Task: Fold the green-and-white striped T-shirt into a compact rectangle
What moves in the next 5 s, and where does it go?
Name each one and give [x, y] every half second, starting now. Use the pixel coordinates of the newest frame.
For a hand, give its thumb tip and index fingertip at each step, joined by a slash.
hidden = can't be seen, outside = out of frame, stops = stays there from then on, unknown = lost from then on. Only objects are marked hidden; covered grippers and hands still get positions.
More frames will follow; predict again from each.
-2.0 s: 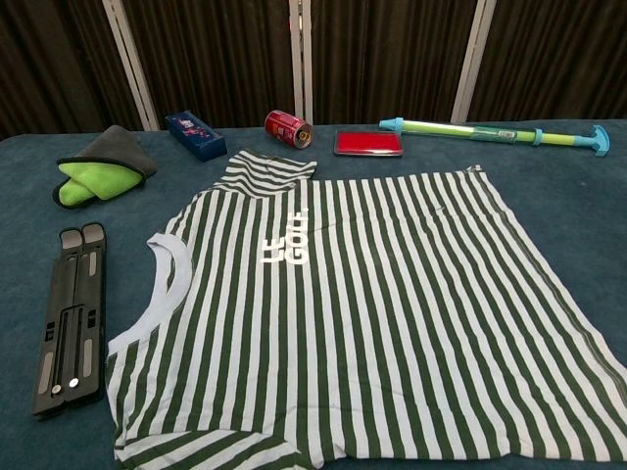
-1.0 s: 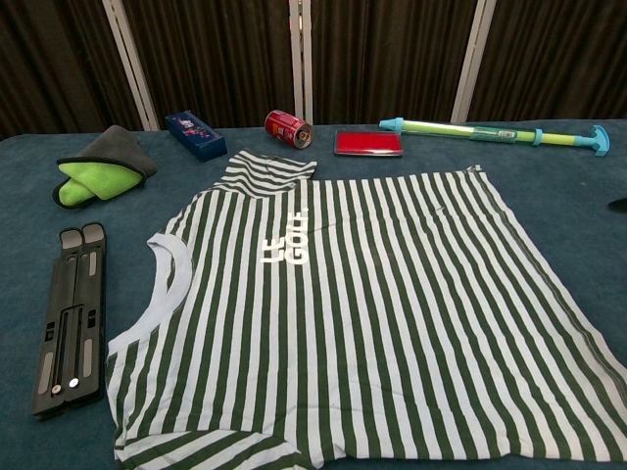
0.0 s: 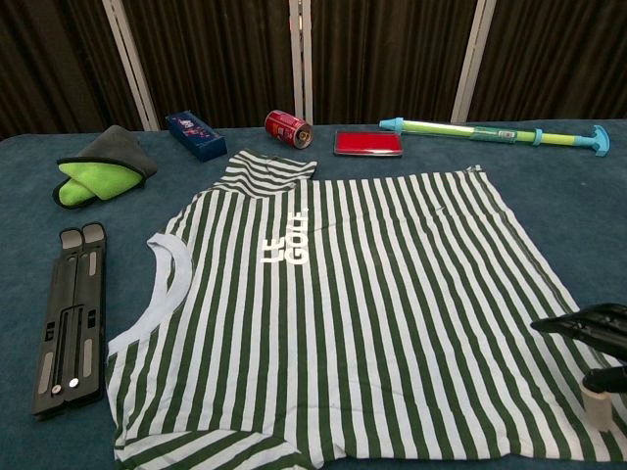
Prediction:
left robot hand: outside outside outside outside [0, 377]/[69, 316] [64, 468]/[118, 445] [122, 468]/[163, 468] [113, 468]/[148, 468] [137, 468]/[170, 468] [143, 468]/[176, 468] [145, 468]/[177, 468]
right robot hand: [625, 468]/[601, 428] [625, 453]/[608, 423] [625, 425]/[604, 412] [612, 403]/[599, 397] [611, 396]/[601, 390] [613, 391]/[602, 386] [614, 389]/[604, 384] [614, 387]/[604, 382] [615, 383]/[605, 378] [615, 382]/[605, 377] [616, 379]/[607, 373]

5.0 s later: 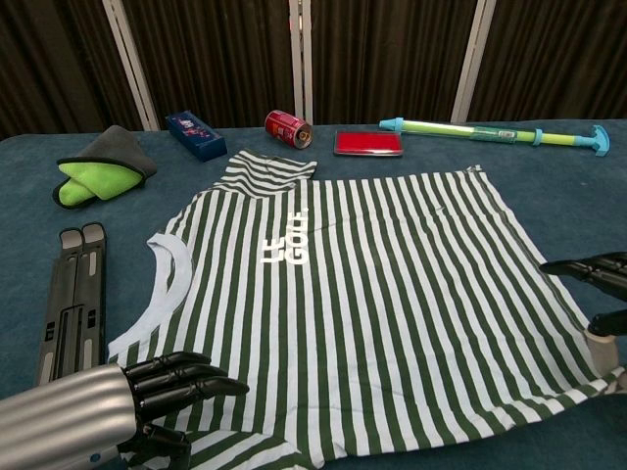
green-and-white striped T-shirt: [347, 323] [347, 323] [349, 327] [347, 339] [343, 354] [337, 364] [330, 371] [326, 376] stops
left robot hand: [145, 468]/[177, 468] [139, 468]/[170, 468] [116, 468]/[146, 468] [76, 468]/[107, 468] [40, 468]/[70, 468] [9, 468]/[34, 468] [0, 468]/[13, 468] [0, 468]/[0, 468] stops
right robot hand: [616, 379]/[607, 373] [615, 378]/[605, 372] [614, 387]/[604, 383] [621, 432]/[612, 428] [625, 468]/[623, 468] stops

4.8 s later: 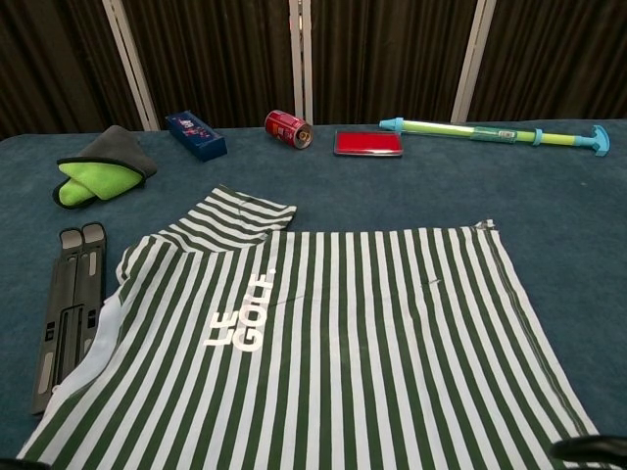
green-and-white striped T-shirt: [323, 381] [323, 378] [318, 371] [311, 347] [308, 321] [311, 307] [315, 300] stops
left robot hand: [0, 468]/[0, 468] [0, 468]/[10, 465] [38, 397]/[61, 382] [81, 319]/[106, 300] [109, 265]/[131, 248] [132, 234]/[151, 219] [147, 227]/[164, 213] [154, 230]/[170, 216] [159, 233]/[174, 218] [165, 233]/[179, 218] [166, 234]/[180, 219]
right robot hand: [625, 468]/[625, 468] [625, 468]/[620, 468] [586, 381]/[573, 376] [531, 296]/[518, 288] [484, 249]/[475, 243] [455, 228]/[449, 223] [456, 221]/[451, 215] [461, 223]/[457, 217] [463, 225]/[459, 219] [464, 227]/[443, 212] [477, 213]/[441, 175]

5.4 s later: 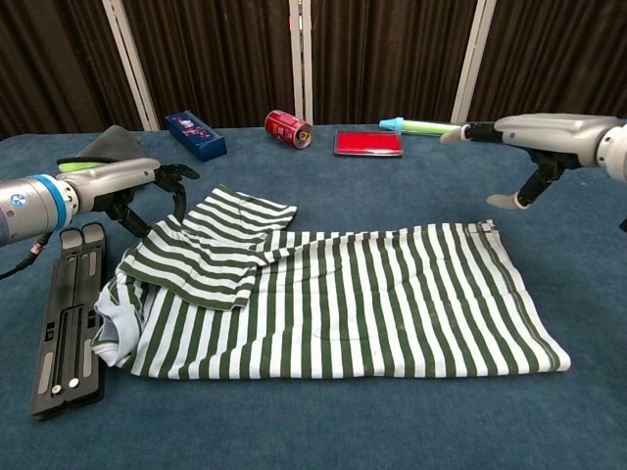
left robot hand: [167, 235]/[179, 220] [160, 240]/[183, 220] [131, 213]/[151, 147] [124, 177]/[145, 109] [209, 199]/[234, 133] [276, 232]/[303, 168] [294, 245]/[319, 183] [297, 253]/[322, 193] [298, 252]/[320, 193] [300, 246]/[319, 188] [295, 220]/[313, 160]
right robot hand: [489, 200]/[443, 140] [557, 191]/[505, 112] [605, 190]/[550, 89] outside outside outside outside outside outside outside outside

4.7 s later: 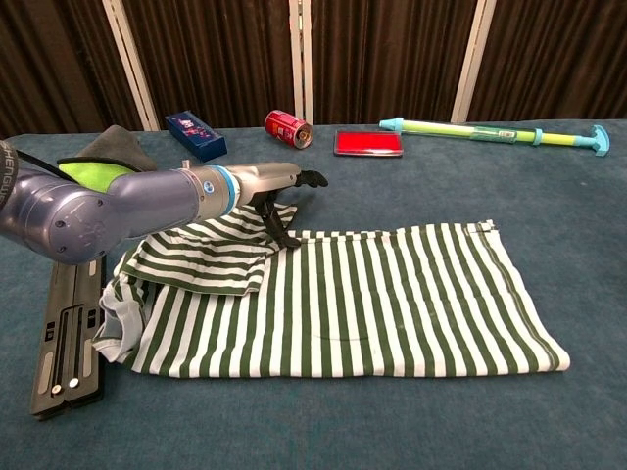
left robot hand: [300, 244]/[317, 186] [291, 204]/[310, 142] [258, 197]/[277, 159] [246, 205]/[263, 179] [245, 213]/[260, 193] [244, 215]/[258, 196] [244, 216]/[257, 197] [246, 212]/[251, 199] [245, 209]/[249, 197] [241, 207]/[245, 195] [214, 214]/[219, 200]

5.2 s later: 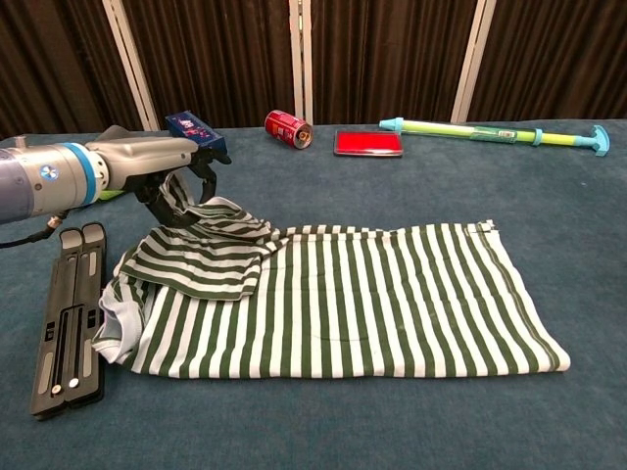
left robot hand: [197, 218]/[203, 204] [187, 241]/[194, 224] [199, 261]/[210, 241] [197, 265]/[226, 209] [138, 232]/[170, 144] [50, 180]/[67, 76] outside outside outside outside outside
right robot hand: outside outside outside outside outside outside [625, 262]/[559, 181] [591, 280]/[501, 203] [551, 289]/[459, 218] [533, 294]/[442, 227] [531, 297]/[437, 230]

